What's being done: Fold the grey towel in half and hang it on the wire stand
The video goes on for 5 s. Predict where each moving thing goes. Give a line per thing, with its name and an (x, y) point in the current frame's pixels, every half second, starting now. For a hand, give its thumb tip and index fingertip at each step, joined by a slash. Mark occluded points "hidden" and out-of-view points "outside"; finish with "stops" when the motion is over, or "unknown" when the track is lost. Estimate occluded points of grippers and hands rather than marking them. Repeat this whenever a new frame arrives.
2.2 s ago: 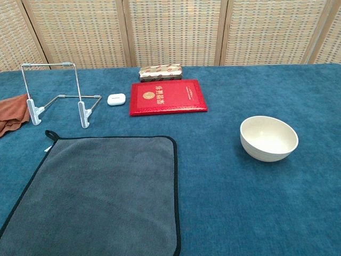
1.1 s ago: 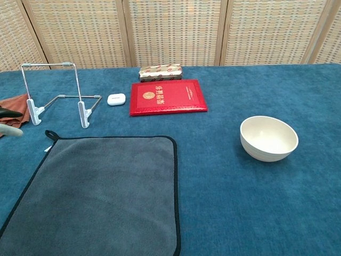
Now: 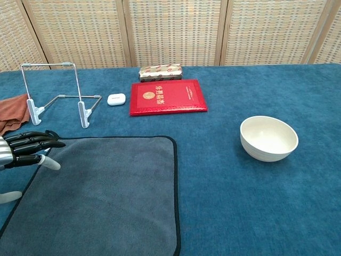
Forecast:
grey and blue towel: (98, 197) (98, 197) (98, 197) (98, 197) (98, 197) (99, 197) (99, 197) (103, 197) (113, 197) (126, 196) (130, 196)
five-fingered robot hand: (21, 194)/(60, 167) (25, 192)/(61, 170) (28, 187)/(62, 172) (30, 184)/(61, 174) (31, 180)/(60, 175) (36, 179)/(56, 179) (39, 177)/(46, 182) (58, 167)/(65, 173) (93, 166)/(100, 172) (126, 166)/(132, 172) (141, 169)/(146, 174)

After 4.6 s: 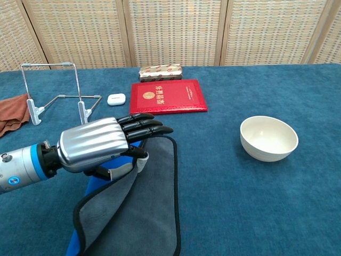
five-fingered robot hand: (133, 166)/(139, 172) (143, 170)/(148, 175) (150, 172)/(172, 163) (146, 162)/(191, 127) (126, 135)/(166, 94) (104, 127)/(134, 95) (104, 129)/(128, 105) (114, 138)/(132, 118) (115, 143)/(131, 126) (116, 146)/(129, 132) (113, 145)/(119, 134)

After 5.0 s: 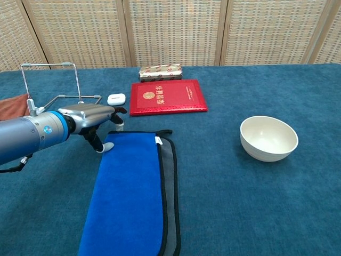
grey and blue towel: (133, 196) (132, 195) (132, 186) (130, 152) (126, 82) (103, 47) (75, 41) (55, 39) (49, 48) (50, 66) (49, 77)
five-fingered robot hand: (113, 145)/(119, 134) (113, 144)/(117, 134) (116, 124)/(120, 116) (116, 89)/(121, 81) (108, 29)/(112, 25) outside outside outside outside outside outside

